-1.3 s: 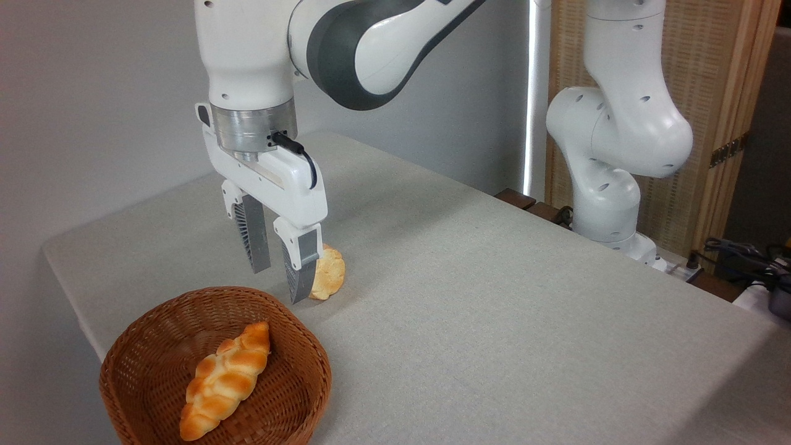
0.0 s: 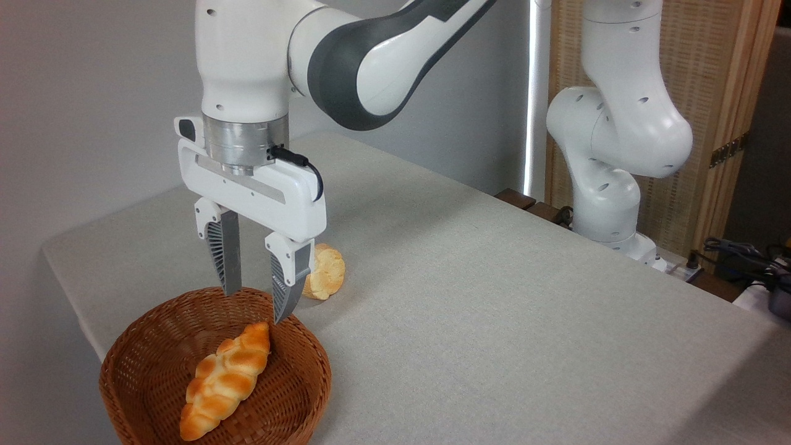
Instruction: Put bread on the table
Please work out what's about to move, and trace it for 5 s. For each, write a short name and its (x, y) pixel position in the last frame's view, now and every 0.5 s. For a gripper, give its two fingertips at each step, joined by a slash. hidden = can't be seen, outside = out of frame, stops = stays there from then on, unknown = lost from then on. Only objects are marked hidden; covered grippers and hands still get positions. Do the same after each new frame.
braided bread loaf: (225, 381) (225, 381) (224, 381) (222, 382) (217, 380) (213, 381) (206, 372) (237, 344) (293, 307) (340, 281) (362, 277)
robot gripper: (231, 294)/(278, 323) (221, 315)/(271, 342) (210, 338)/(262, 363) (198, 359)/(248, 386) (199, 359)/(242, 383) (201, 359)/(237, 380) (196, 349)/(229, 370) (226, 320)/(257, 342) (282, 283)/(311, 305) (328, 259)/(355, 281) (347, 257)/(373, 278)

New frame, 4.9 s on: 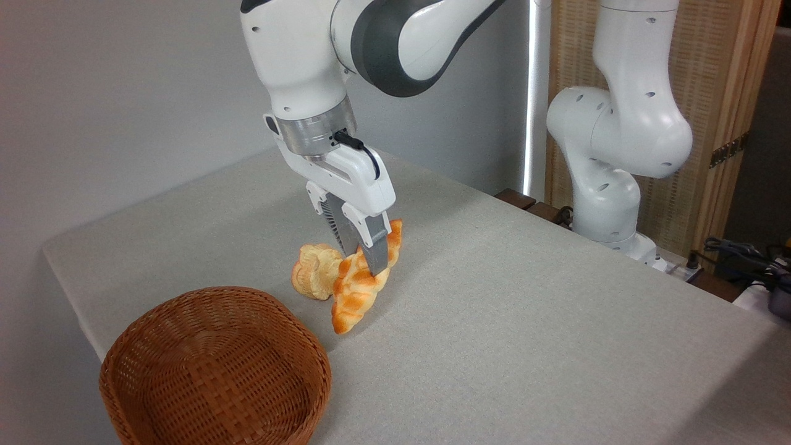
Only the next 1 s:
braided bread loaf: (366, 276) (357, 285) (366, 299)
robot gripper: (351, 256)/(377, 277) (336, 258)/(365, 282) (329, 257)/(365, 286)

